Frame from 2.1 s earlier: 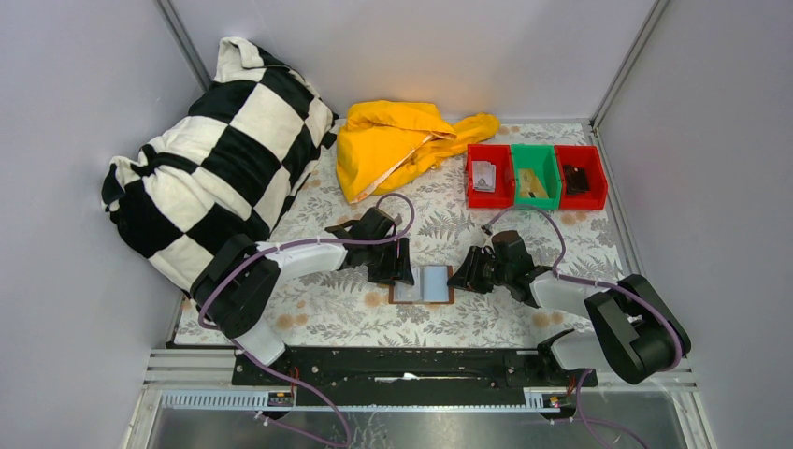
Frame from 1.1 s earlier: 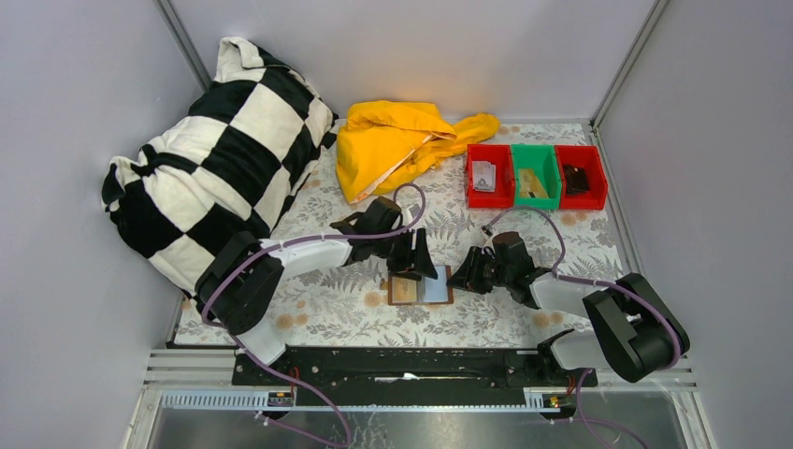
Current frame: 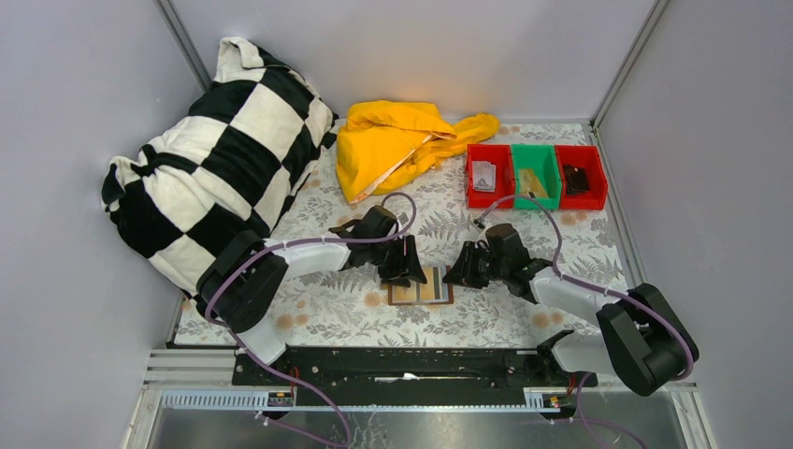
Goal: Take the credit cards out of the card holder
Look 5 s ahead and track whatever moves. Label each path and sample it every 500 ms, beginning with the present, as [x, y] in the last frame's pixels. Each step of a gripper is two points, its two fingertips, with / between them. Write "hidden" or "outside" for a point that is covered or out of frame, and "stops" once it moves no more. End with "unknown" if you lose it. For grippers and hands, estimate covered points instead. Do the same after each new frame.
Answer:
gold card with black stripe: [430, 284] [429, 284] [427, 284] [425, 284] [424, 284] [423, 282] [419, 281] [412, 280] stops
robot's left gripper: [411, 285]/[426, 281] [413, 284]/[426, 281] [410, 286]/[421, 283] [412, 284]/[419, 281] [414, 282]/[418, 281] [414, 280]/[415, 280] [414, 280]/[414, 280] [404, 278]/[404, 278] [401, 279]/[401, 279] [402, 279]/[402, 279] [404, 278]/[408, 277]
robot's right gripper: [443, 279]/[447, 280] [438, 281]/[441, 282] [434, 280]/[437, 280] [433, 280]/[436, 281] [433, 280]/[436, 281] [432, 280]/[435, 281] [432, 280]/[435, 281] [433, 280]/[436, 281] [430, 269]/[434, 270] [420, 282]/[424, 283] [419, 282]/[422, 283]

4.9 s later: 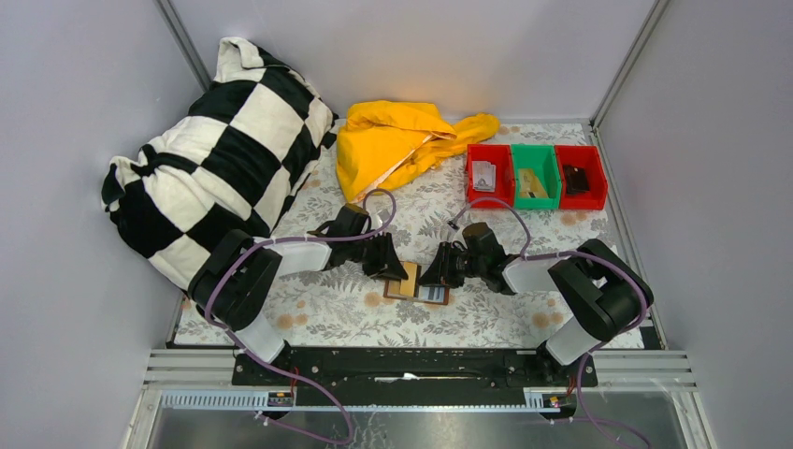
gold card with black stripe: [410, 280] [410, 280] [403, 260] [407, 249] [412, 240] [414, 240] [431, 224] hidden [529, 180] stops
robot's left gripper: [404, 278]/[408, 277] [407, 279]/[407, 279] [400, 259]/[400, 259] [403, 246]/[403, 246] [408, 239]/[408, 239] [410, 239]/[410, 239] [407, 242]/[410, 242] [387, 236]/[405, 237] [372, 248]/[393, 251] [366, 265]/[387, 267] [367, 265]/[387, 267]
robot's right gripper: [419, 282]/[422, 283] [418, 283]/[422, 284] [407, 253]/[419, 253] [406, 245]/[415, 243] [418, 240]/[426, 236] [417, 242]/[422, 241] [422, 237]/[422, 237] [497, 185]/[497, 185] [534, 171]/[534, 171] [546, 164]/[546, 164] [527, 168]/[542, 164]

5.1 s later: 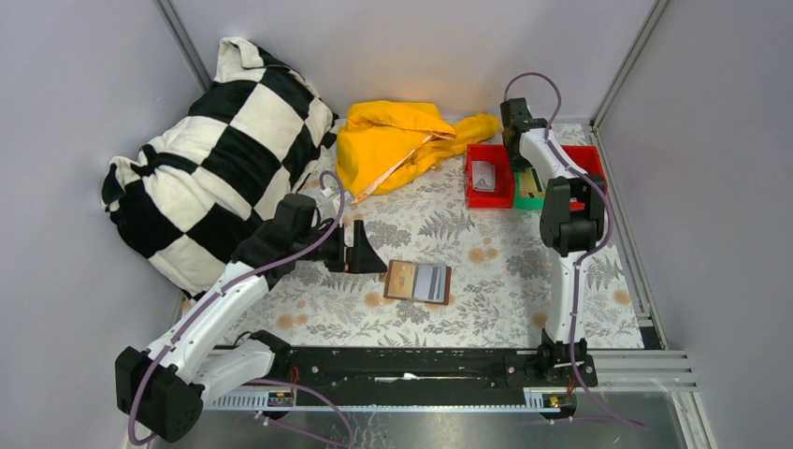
robot's left gripper: [367, 267]/[387, 268] [375, 267]/[396, 266] [389, 277]/[409, 271] [393, 278]/[413, 271] [391, 280]/[411, 273] [390, 279]/[411, 272] [404, 271]/[426, 266] [396, 268]/[418, 261] [390, 276]/[412, 268] stops
robot's right gripper: [525, 169]/[541, 165] [510, 174]/[528, 176] [445, 272]/[455, 274] [432, 271]/[441, 274] [432, 278]/[441, 283] [431, 278]/[439, 282] [431, 277]/[440, 282] [432, 279]/[441, 283] [431, 280]/[439, 284] [428, 277]/[436, 281] [423, 272]/[431, 276]

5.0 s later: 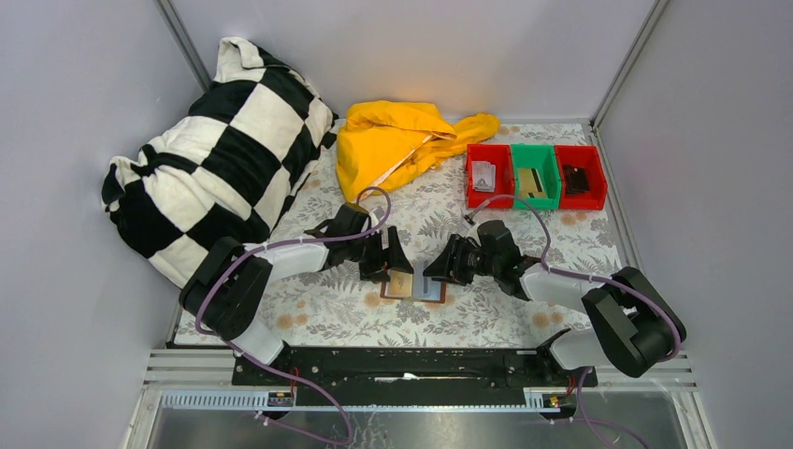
robot's left gripper: [392, 279]/[413, 271] [382, 261]/[403, 253] [370, 255]/[391, 248] [372, 263]/[394, 257] [404, 278]/[425, 273] [406, 277]/[419, 274] [408, 278]/[417, 276] [407, 278]/[415, 277] [410, 272]/[420, 271] [406, 283]/[415, 282] [406, 282]/[411, 281]
robot's right gripper: [423, 272]/[431, 276] [411, 268]/[419, 271] [396, 274]/[405, 277] [399, 270]/[407, 272] [431, 276]/[436, 278] stops

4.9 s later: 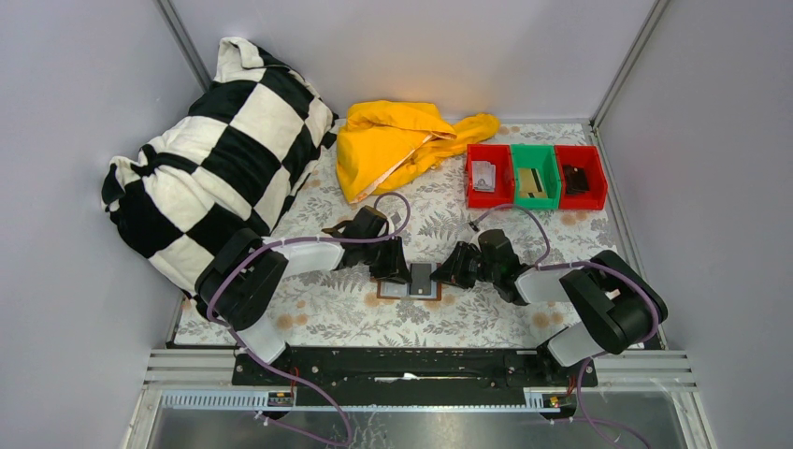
black card: [420, 279] [420, 279] [419, 279] [419, 279] [416, 279] [415, 279] [412, 278] [404, 276] [396, 274] stops
robot's left gripper: [406, 282]/[412, 281] [407, 282]/[412, 281] [407, 281]/[411, 280] [406, 280]/[411, 280] [405, 279]/[409, 279] [407, 277]/[407, 277] [402, 275]/[402, 275] [391, 272]/[391, 272] [387, 272]/[387, 272] stops
robot's right gripper: [431, 276]/[434, 277] [431, 276]/[434, 277] [430, 272]/[433, 274] [429, 277]/[432, 278] [426, 277]/[429, 278] [425, 277]/[428, 278] [424, 276]/[427, 278] [422, 276]/[425, 277] [404, 269]/[409, 270] [401, 275]/[406, 276] [402, 276]/[406, 277]

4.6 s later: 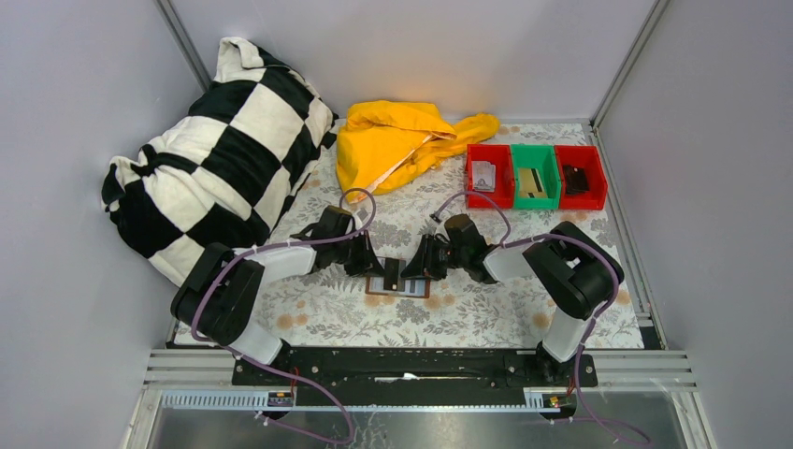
black card: [394, 275] [394, 275] [393, 275] [393, 275] [393, 275] [390, 265] [385, 248] [387, 245] [387, 245] [411, 224] [489, 182]
robot's left gripper: [386, 274]/[386, 274] [385, 277]/[392, 273] [380, 273]/[393, 268] [382, 271]/[394, 267] [387, 280]/[391, 279] [386, 276]/[386, 276] [381, 255]/[381, 255] [384, 251]/[384, 251] [383, 251]/[383, 251] [375, 248]/[386, 245] [353, 238]/[370, 235]
robot's right gripper: [401, 275]/[405, 276] [402, 276]/[406, 277] [402, 276]/[406, 277] [401, 276]/[404, 278] [400, 277]/[403, 278] [402, 276]/[405, 277] [403, 257]/[414, 260] [401, 240]/[403, 240] [391, 243]/[391, 243] [395, 238]/[395, 238] [511, 172]/[511, 172]

